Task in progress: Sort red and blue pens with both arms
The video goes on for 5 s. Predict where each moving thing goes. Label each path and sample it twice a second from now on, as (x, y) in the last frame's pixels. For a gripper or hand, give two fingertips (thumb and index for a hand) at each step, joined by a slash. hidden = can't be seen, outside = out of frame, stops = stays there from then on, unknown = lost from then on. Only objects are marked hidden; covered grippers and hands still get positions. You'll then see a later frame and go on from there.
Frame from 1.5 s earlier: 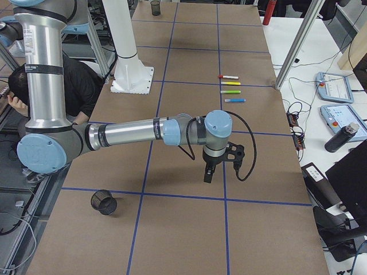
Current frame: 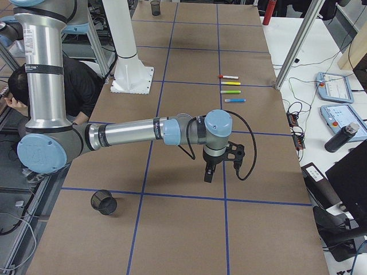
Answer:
hand on the left: (10, 96)/(5, 99) (11, 98)/(7, 99) (12, 100)/(8, 100) (14, 102)/(9, 102) (15, 103)/(9, 104) (16, 104)/(10, 106) (16, 104)/(9, 106) (16, 104)/(9, 106) (15, 104)/(8, 105) stops
robot's left gripper: outside/(209, 2) outside/(210, 2) outside/(210, 2) outside/(213, 1) (221, 5)/(219, 10) (226, 20)/(224, 26) (230, 34)/(229, 40) (227, 53)/(226, 60) (226, 63)/(225, 70) (223, 70)/(222, 77) (223, 72)/(222, 78)
robot's right gripper: (213, 160)/(209, 179) (213, 160)/(209, 179) (214, 159)/(210, 178) (215, 157)/(211, 176) (224, 143)/(223, 161) (226, 133)/(227, 149) (224, 122)/(226, 137) (224, 110)/(225, 124) (225, 106)/(225, 119) stops

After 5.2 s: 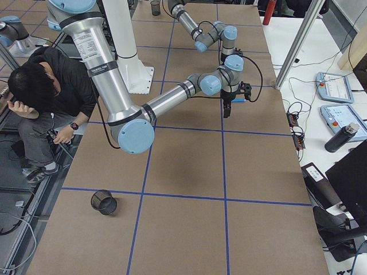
hand on the left: (13, 103)/(8, 102) (20, 104)/(15, 104) (23, 105)/(18, 106) (22, 104)/(17, 105) (20, 103)/(15, 105) (17, 102)/(11, 103) (13, 99)/(6, 102) (11, 98)/(4, 101) (21, 102)/(14, 105) (30, 107)/(24, 109) (37, 110)/(32, 112)
robot's left gripper: (223, 73)/(223, 79) (223, 74)/(223, 79) (223, 76)/(223, 79) (223, 76)/(222, 79) (222, 77)/(222, 79) (224, 76)/(224, 77) (234, 63)/(234, 64) (238, 54)/(238, 55) (239, 50)/(239, 52) stops
robot's right gripper: (225, 105)/(225, 117) (225, 105)/(225, 118) (225, 106)/(225, 119) (225, 107)/(225, 119) (225, 107)/(225, 119) (225, 106)/(226, 118) (227, 99)/(228, 111) (232, 93)/(234, 103) (232, 92)/(233, 102) (228, 94)/(229, 103) (228, 96)/(229, 104)

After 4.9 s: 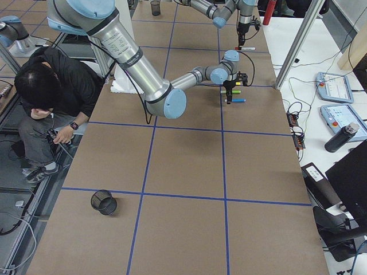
blue pen: (235, 100) (235, 100) (235, 100) (236, 99) (237, 98) (237, 98) (236, 106) (232, 118) (218, 142) (193, 159) (160, 170)
white pen with red cap: (245, 48) (245, 48) (244, 48) (244, 47) (245, 47) (245, 46) (242, 32) (240, 20) hidden hidden hidden
hand on the left: (38, 110)/(33, 112) (35, 110)/(29, 111) (32, 110)/(27, 111) (43, 107)/(32, 109) (54, 104)/(37, 108) (62, 103)/(42, 108) (53, 125)/(44, 129) (46, 142)/(47, 147) (53, 141)/(55, 147) outside outside
robot's left gripper: (238, 50)/(239, 51) (238, 50)/(238, 51) (237, 49)/(237, 50) (237, 49)/(237, 50) (237, 49)/(237, 50) (237, 48)/(237, 49) (238, 36)/(239, 37) (229, 18)/(229, 20) (217, 4)/(217, 5) outside outside
robot's right gripper: (227, 95)/(228, 104) (229, 97)/(230, 105) (229, 97)/(231, 105) (229, 98)/(230, 105) (229, 101)/(230, 103) (231, 96)/(232, 97) (232, 102)/(232, 103) (226, 118)/(227, 120) (212, 143)/(214, 145) (186, 171)/(187, 174) (150, 188)/(151, 192)

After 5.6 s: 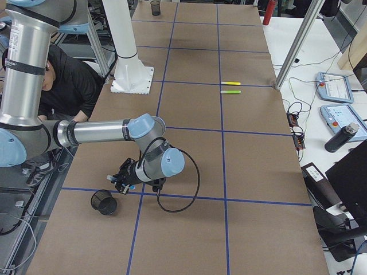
blue pen: (121, 183) (110, 183) (100, 184) (96, 190) (94, 196) (94, 200) hidden hidden hidden hidden (105, 202)
robot's right gripper: (115, 178)/(114, 182) (102, 175)/(101, 179) (92, 180)/(90, 184) (89, 185)/(86, 188) (88, 193)/(85, 197) (89, 195)/(86, 199) (89, 195)/(86, 199) (93, 191)/(85, 202) (104, 186)/(91, 206) (131, 192)/(122, 213) (165, 191)/(159, 211)

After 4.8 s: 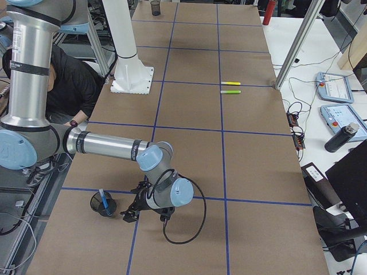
robot's right gripper: (149, 192)/(142, 213) (177, 187)/(174, 208) (189, 181)/(187, 202) (193, 177)/(192, 198) (193, 176)/(192, 196) (194, 175)/(193, 195) (194, 174)/(194, 194) (194, 173)/(193, 194) (194, 174)/(193, 194) (194, 174)/(193, 194) (196, 171)/(195, 191)

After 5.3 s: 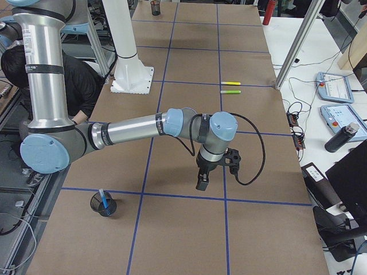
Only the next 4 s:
robot's right gripper: (199, 168)/(198, 188) (206, 164)/(206, 183) (214, 162)/(212, 181) (218, 174)/(216, 193) (220, 173)/(217, 192) (220, 169)/(217, 188) (212, 168)/(208, 187) (208, 171)/(204, 190) (208, 171)/(203, 190)

